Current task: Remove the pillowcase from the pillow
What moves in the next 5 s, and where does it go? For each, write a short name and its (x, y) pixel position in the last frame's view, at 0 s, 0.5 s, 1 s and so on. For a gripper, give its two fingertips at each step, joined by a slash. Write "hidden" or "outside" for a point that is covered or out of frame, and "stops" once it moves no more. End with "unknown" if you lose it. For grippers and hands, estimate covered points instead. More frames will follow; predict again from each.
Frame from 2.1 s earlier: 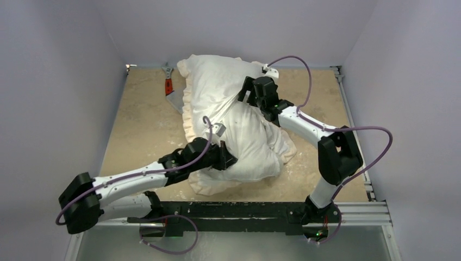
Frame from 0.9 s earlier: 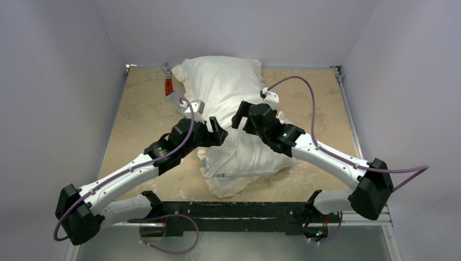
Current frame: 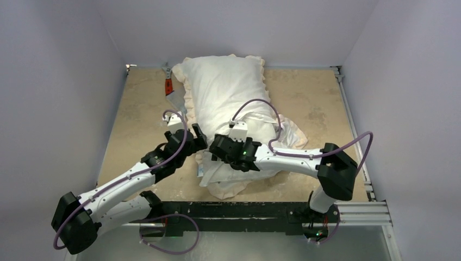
white pillow: (233, 119) (233, 119) (233, 119) (233, 119) (234, 121) (238, 129) (233, 133) (232, 135) (233, 142) stops
ruffled white pillowcase: (233, 123) (233, 123) (233, 122) (233, 121) (231, 120) (226, 118) (225, 113) stops
robot's left gripper: (188, 140)/(205, 136) (186, 140)/(201, 136) (189, 139)/(199, 134) (199, 137)/(205, 134) (202, 130)/(203, 129) (173, 110)/(174, 109) (172, 113)/(174, 112) (187, 112)/(200, 107) (201, 120)/(216, 119) (222, 116)/(239, 120) (247, 112)/(262, 120)
robot's right gripper: (217, 153)/(238, 155) (233, 147)/(233, 147) (235, 144)/(235, 144) (239, 139)/(239, 139) (239, 138)/(240, 138) (246, 133)/(247, 133) (225, 143)/(225, 143) (209, 143)/(221, 139) (221, 135)/(240, 135) (237, 133)/(255, 142) (237, 136)/(255, 144)

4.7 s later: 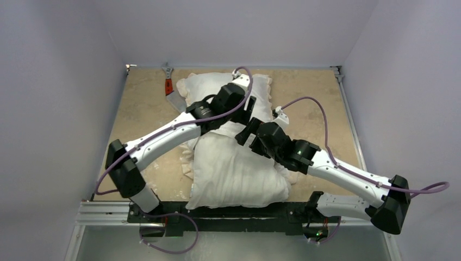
white pillow: (233, 142) (233, 142) (233, 141) (231, 138) (227, 135) (223, 135) (222, 136) (223, 138) (223, 138) (222, 137) (226, 135)
ruffled white pillowcase: (227, 112) (227, 112) (226, 111) (221, 108) (211, 110) (195, 122) (187, 130) (188, 131) (187, 131) (184, 131) (192, 128)
robot's left gripper: (233, 109)/(249, 115) (246, 118)/(258, 126) (247, 111)/(248, 112) (239, 104)/(239, 105) (210, 88)/(211, 88) (173, 84)/(174, 84) (180, 89)/(181, 89) (187, 87)/(188, 87) (185, 87)/(191, 87) (173, 97)/(186, 95) (191, 142)/(201, 141)
robot's right gripper: (237, 136)/(255, 145) (236, 137)/(255, 144) (230, 141)/(249, 144) (229, 132)/(249, 138) (234, 132)/(234, 132) (247, 115)/(247, 115) (247, 121)/(256, 125) (212, 134)/(235, 136) (218, 147)/(238, 150) (228, 146)/(229, 146) (229, 143)/(229, 143)

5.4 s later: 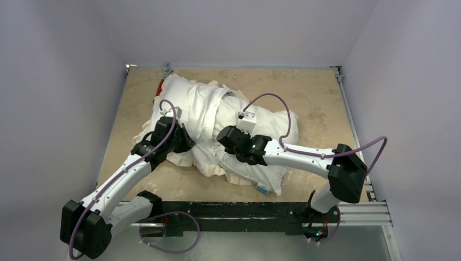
white pillow: (227, 134) (234, 132) (234, 142) (230, 145) (231, 154) (231, 154) (228, 158) (229, 157) (231, 153) (236, 145) (238, 142)
ruffled white pillowcase: (191, 128) (191, 126) (187, 134) (184, 137) (181, 141) (180, 142) (178, 147) (179, 148) (175, 148) (179, 144) (181, 143)
robot's left gripper: (193, 143)/(194, 142) (160, 130)/(161, 130) (149, 137)/(151, 135) (133, 113)/(150, 103) (156, 110)/(175, 107) (164, 111)/(183, 109) (191, 94)/(210, 95) (206, 112)/(210, 113) (173, 100)/(173, 100) (151, 100)/(151, 100) (144, 100)/(150, 98)
robot's right gripper: (231, 142)/(231, 142) (255, 120)/(255, 120) (247, 123)/(248, 123) (235, 129)/(238, 128) (227, 105)/(249, 104) (227, 126)/(242, 124) (224, 132)/(224, 132) (224, 130)/(224, 130) (237, 123)/(237, 122) (258, 111)/(258, 111) (253, 106)/(265, 110)

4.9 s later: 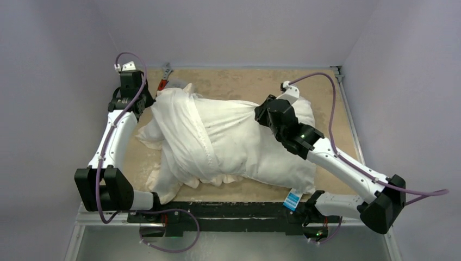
white pillow: (238, 142) (238, 141) (240, 141) (241, 140) (242, 138) (248, 131) (263, 130) (271, 121) (283, 108) (301, 107) (297, 131)
ruffled white pillowcase: (181, 142) (181, 146) (183, 146) (184, 146) (184, 146) (184, 139) (187, 141) (189, 141) (193, 136) (206, 142) (212, 150)
robot's left gripper: (146, 100)/(148, 100) (163, 107)/(177, 104) (175, 143)/(188, 141) (177, 152)/(190, 149) (186, 150)/(187, 150) (169, 134)/(170, 134) (143, 130)/(144, 130) (136, 125)/(137, 124) (150, 105)/(151, 104) (229, 104)/(230, 105) (230, 135)/(246, 145)
robot's right gripper: (257, 107)/(262, 109) (228, 121)/(247, 122) (215, 148)/(236, 148) (223, 141)/(223, 141) (228, 134)/(228, 134) (246, 118)/(246, 118) (260, 112)/(260, 112) (279, 99)/(279, 99) (298, 71)/(298, 71) (313, 70)/(313, 70) (294, 83)/(301, 90)

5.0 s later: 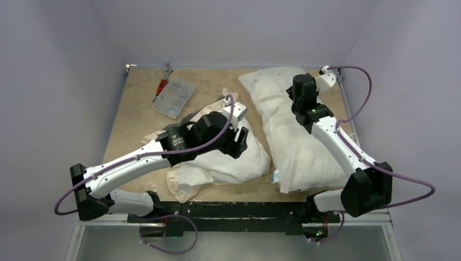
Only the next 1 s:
robot's left gripper: (232, 136)/(246, 146) (158, 116)/(185, 114) (135, 132)/(163, 125)
robot's right gripper: (295, 85)/(300, 90) (299, 71)/(314, 88) (318, 78)/(331, 97)

